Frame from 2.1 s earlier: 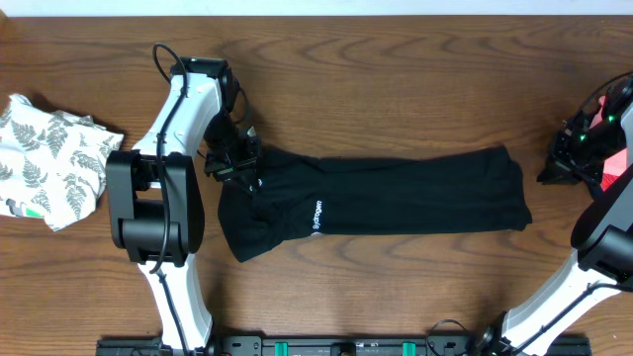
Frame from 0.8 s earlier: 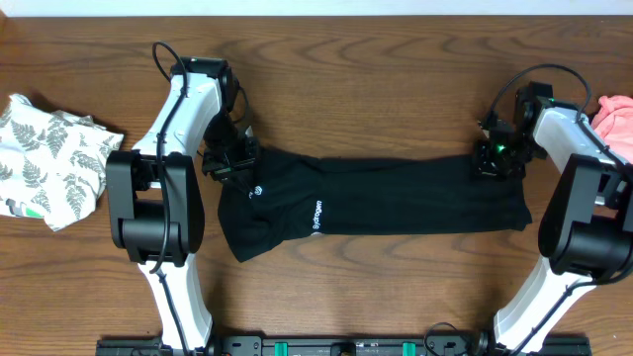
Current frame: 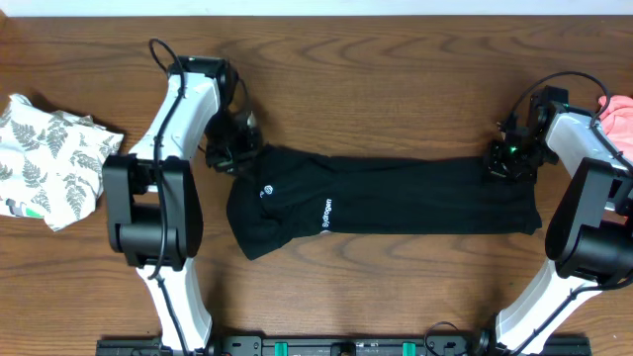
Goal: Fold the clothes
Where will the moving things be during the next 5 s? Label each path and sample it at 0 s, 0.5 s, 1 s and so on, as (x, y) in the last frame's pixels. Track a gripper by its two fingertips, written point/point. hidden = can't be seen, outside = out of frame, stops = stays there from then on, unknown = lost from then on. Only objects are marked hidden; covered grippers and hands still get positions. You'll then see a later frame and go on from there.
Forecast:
black garment with white logo: (377, 196) (377, 196) (377, 196) (378, 197) (378, 197) (376, 198) (375, 199) (362, 196) (354, 194) stops
robot's left gripper: (262, 165)/(266, 165) (337, 138)/(341, 139) (337, 174)/(340, 175) (328, 189)/(332, 190) (321, 197)/(324, 198) (298, 193)/(302, 193) (298, 193)/(302, 193) (282, 183)/(285, 183) (277, 181)/(280, 180) stops
robot's right gripper: (487, 179)/(487, 179) (486, 179)/(486, 179) (486, 179)/(486, 179) (486, 179)/(486, 179) (486, 179)/(487, 179) (496, 181)/(499, 183) (513, 169)/(519, 172) (528, 163)/(554, 177) (502, 181)/(525, 197) (489, 179)/(508, 195) (477, 183)/(485, 189)

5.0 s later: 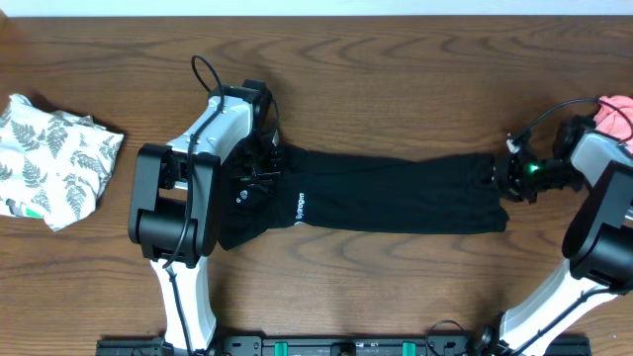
black garment with white logo: (351, 194) (363, 193) (377, 191) (395, 188) (388, 188) (373, 188) (359, 188) (352, 188) stops
robot's left gripper: (277, 181)/(280, 181) (279, 181)/(283, 181) (301, 143)/(306, 143) (298, 132)/(304, 132) (298, 133)/(304, 133) (298, 133)/(303, 133) (297, 137)/(303, 137) stops
robot's right gripper: (477, 183)/(485, 189) (493, 188)/(493, 188) (513, 187)/(513, 187) (537, 173)/(537, 173) (513, 166)/(513, 166) (488, 154)/(488, 154) (439, 157)/(439, 157) (398, 176)/(412, 176) (406, 178)/(426, 177) (426, 203)/(446, 202) (428, 212)/(428, 212)

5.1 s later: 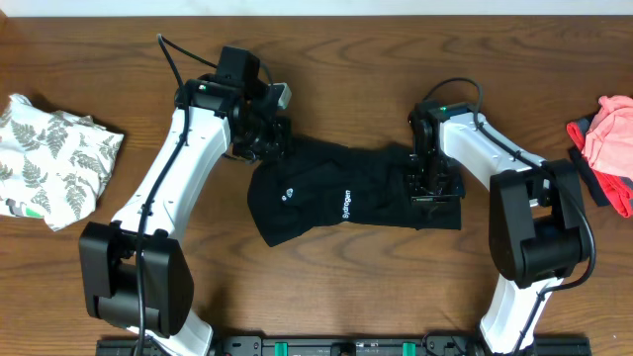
robot's left gripper: (297, 138)/(302, 139) (296, 138)/(302, 139) (292, 138)/(298, 139) (292, 138)/(298, 139) (292, 139)/(298, 139) (292, 139)/(298, 139) (292, 139)/(298, 139) (292, 139)/(298, 139) (287, 141)/(301, 142) (265, 164)/(286, 165) (254, 177)/(277, 175)
robot's right gripper: (428, 212)/(428, 212) (415, 197)/(415, 197) (375, 207)/(389, 201) (395, 194)/(408, 190) (399, 165)/(413, 162) (417, 166)/(429, 166) (375, 188)/(384, 187) (358, 186)/(367, 183) (396, 151)/(409, 150) (408, 185)/(420, 184) (408, 185)/(420, 185)

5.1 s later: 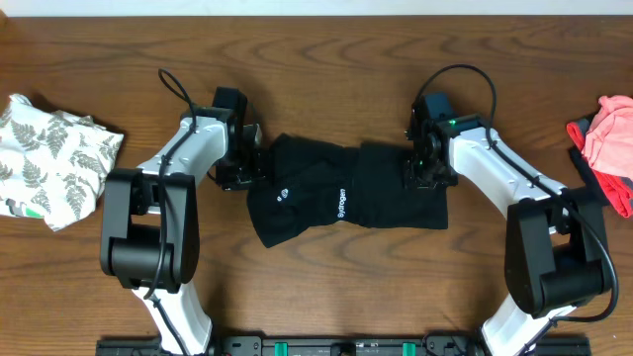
robot's left gripper: (257, 175)/(280, 173) (288, 182)/(306, 180) (287, 179)/(303, 177) (278, 169)/(292, 164) (271, 174)/(288, 170) (272, 172)/(289, 169) (294, 182)/(310, 181) (295, 181)/(308, 180) (305, 177)/(307, 177) (300, 180)/(312, 179) (296, 177)/(296, 177)

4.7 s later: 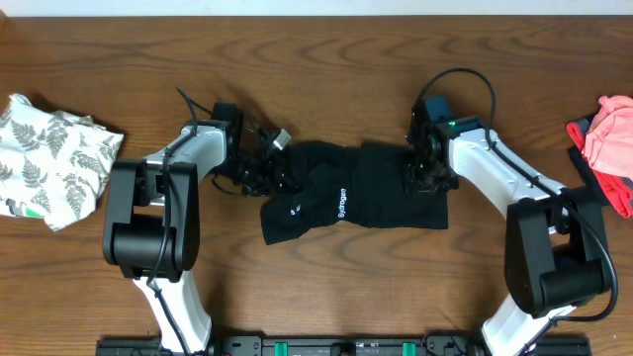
black garment with white logo: (350, 188) (324, 185) (298, 181) (277, 173) (295, 176) (314, 181) stops
robot's left gripper: (305, 181)/(306, 181) (276, 166)/(277, 166) (237, 164)/(237, 164) (215, 135)/(215, 135) (301, 134)/(302, 134) (363, 175)/(364, 175) (348, 175)/(374, 182) (259, 103)/(292, 103) (230, 118)/(262, 113) stops
robot's right gripper: (410, 190)/(422, 190) (409, 163)/(425, 162) (449, 153)/(465, 155) (451, 157)/(467, 158) (451, 160)/(467, 161) (452, 164)/(468, 165) (452, 164)/(468, 165) (404, 155)/(411, 152) (329, 185)/(346, 171) (315, 186)/(335, 170) (355, 173)/(355, 173)

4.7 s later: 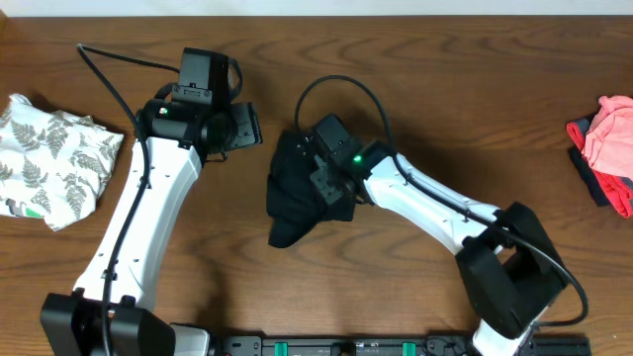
black garment with white logo: (312, 183) (312, 183) (312, 183) (312, 183) (312, 182) (315, 182) (321, 183) stops
robot's left gripper: (230, 118)/(263, 113) (230, 119)/(263, 114) (230, 126)/(263, 121) (231, 127)/(263, 121) (230, 127)/(263, 122) (231, 128)/(264, 123) (270, 136)/(300, 134) (291, 146)/(320, 147) (290, 155)/(317, 155) stops
robot's right gripper: (322, 183)/(338, 172) (369, 166)/(369, 166) (382, 161)/(387, 160) (360, 147)/(395, 136) (346, 171)/(373, 162) (380, 165)/(380, 165) (386, 166)/(386, 166) (387, 169)/(388, 169) (388, 172)/(389, 171) (384, 159)/(395, 157) (420, 141)/(430, 141)

